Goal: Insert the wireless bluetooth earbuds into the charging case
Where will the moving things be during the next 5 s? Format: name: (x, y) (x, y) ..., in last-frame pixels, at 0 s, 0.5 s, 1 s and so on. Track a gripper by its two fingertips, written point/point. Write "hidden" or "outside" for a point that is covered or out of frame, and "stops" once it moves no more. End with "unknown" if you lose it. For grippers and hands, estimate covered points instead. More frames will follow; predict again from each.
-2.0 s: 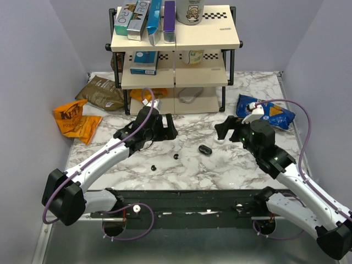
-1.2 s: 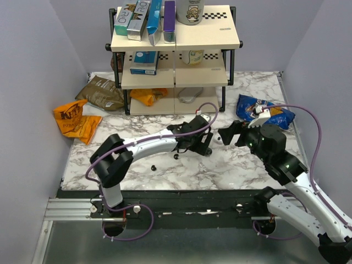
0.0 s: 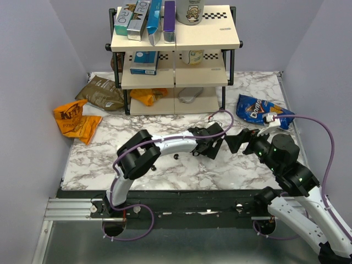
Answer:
robot's left gripper: (196, 147)/(211, 154) (197, 148)/(213, 153) (195, 148)/(211, 152) (196, 149)/(209, 152) (189, 143)/(202, 146) (174, 142)/(185, 151) (170, 142)/(180, 153) (174, 142)/(184, 155) (175, 144)/(184, 157) stops
robot's right gripper: (226, 136)/(242, 133) (226, 137)/(242, 134) (227, 137)/(243, 134) (227, 137)/(243, 134) (226, 131)/(242, 129) (211, 123)/(228, 120) (195, 128)/(211, 122) (178, 149)/(188, 136) (175, 152)/(186, 140) (176, 150)/(187, 140) (178, 147)/(189, 138)

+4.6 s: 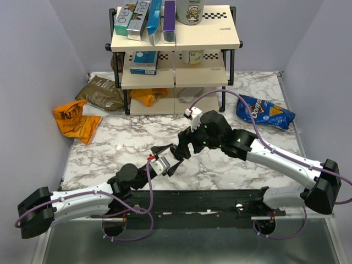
black charging case: (176, 151) (177, 151) (177, 151) (177, 150) (179, 149) (186, 145) (189, 144) (190, 146) (187, 147) stops
robot's left gripper: (175, 145)/(184, 159) (174, 145)/(184, 158) (174, 145)/(184, 158) (174, 145)/(184, 158) (175, 141)/(185, 155) (181, 140)/(193, 159) (182, 139)/(188, 158) (189, 135)/(192, 155) (191, 138)/(193, 157) (190, 142)/(192, 161) (191, 143)/(192, 157)
robot's right gripper: (176, 150)/(187, 140) (178, 147)/(190, 137) (180, 146)/(187, 140) (179, 147)/(183, 144) (181, 144)/(181, 144) (187, 141)/(187, 141) (197, 130)/(197, 130) (192, 139)/(192, 139) (187, 142)/(187, 142) stops

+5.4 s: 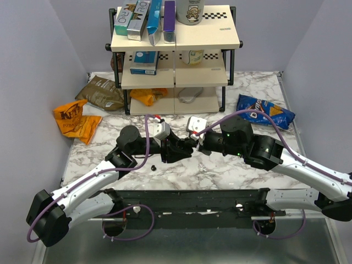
black charging case: (184, 146) (184, 146) (184, 146) (182, 145) (169, 145) (154, 143) stops
robot's left gripper: (191, 146)/(192, 154) (190, 145)/(192, 157) (191, 149)/(191, 154) (190, 149)/(191, 154) (176, 145)/(179, 150) (162, 143)/(165, 147) stops
robot's right gripper: (185, 141)/(185, 141) (185, 141)/(185, 141) (185, 140)/(185, 140) (182, 147)/(187, 133) (194, 125)/(206, 116) (182, 152)/(187, 149) (168, 158)/(175, 154) (168, 159)/(174, 156) (170, 158)/(176, 155) (171, 157)/(177, 155) (172, 156)/(178, 154)

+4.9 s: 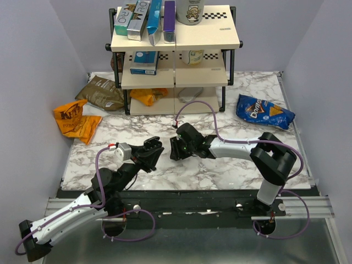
black charging case: (152, 143) (152, 143) (153, 143) (153, 144) (159, 144) (178, 144) (185, 147) stops
black earbud: hidden hidden hidden hidden (189, 141) (203, 149) (199, 153) hidden hidden hidden hidden
robot's left gripper: (160, 144)/(163, 147) (160, 144)/(163, 147) (160, 144)/(164, 147) (161, 144)/(164, 147) (168, 146)/(171, 150) (188, 148)/(189, 153) (193, 151)/(193, 157) (194, 156)/(194, 161) stops
robot's right gripper: (172, 157)/(177, 154) (174, 155)/(180, 153) (179, 155)/(184, 153) (183, 154)/(183, 154) (193, 140)/(193, 140) (207, 151)/(207, 151) (201, 153)/(201, 153) (195, 154)/(195, 154) (193, 155)/(193, 155) (192, 157)/(193, 154) (193, 158)/(195, 150)

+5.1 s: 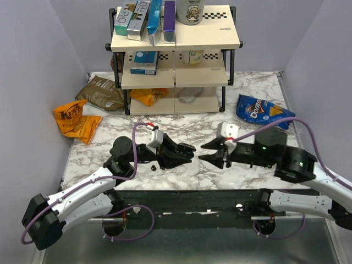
black charging case: (186, 150) (162, 148) (149, 151) stops
robot's left gripper: (192, 154)/(192, 159) (168, 148)/(170, 154) (156, 152)/(159, 157) stops
robot's right gripper: (199, 155)/(201, 146) (187, 152)/(190, 149) (156, 165)/(159, 162) (146, 170)/(149, 166) (149, 171)/(153, 167) (148, 170)/(152, 167) (149, 169)/(153, 165) (153, 166)/(158, 163) (155, 164)/(158, 162) (158, 164)/(160, 162) (158, 163)/(158, 162)

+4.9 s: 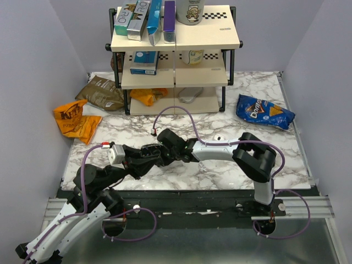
black charging case: (150, 151) (150, 151) (150, 151) (150, 151) (150, 151) (152, 149) (170, 137) (184, 133) (188, 134) stops
black earbud: hidden hidden hidden hidden hidden (172, 158) (197, 141) (205, 138) (198, 141) hidden hidden
robot's left gripper: (158, 152)/(161, 157) (158, 152)/(161, 157) (158, 152)/(161, 157) (158, 152)/(161, 157) (158, 152)/(161, 157) (158, 150)/(161, 155) (175, 135)/(178, 140) (193, 137)/(194, 142) stops
robot's right gripper: (158, 163)/(159, 162) (158, 162)/(158, 162) (157, 163)/(160, 161) (157, 165)/(159, 163) (160, 163)/(160, 163) (175, 152)/(175, 152) (207, 130)/(207, 130) (208, 137)/(208, 137) (197, 139)/(197, 139) (191, 134)/(191, 134) (187, 132)/(187, 132)

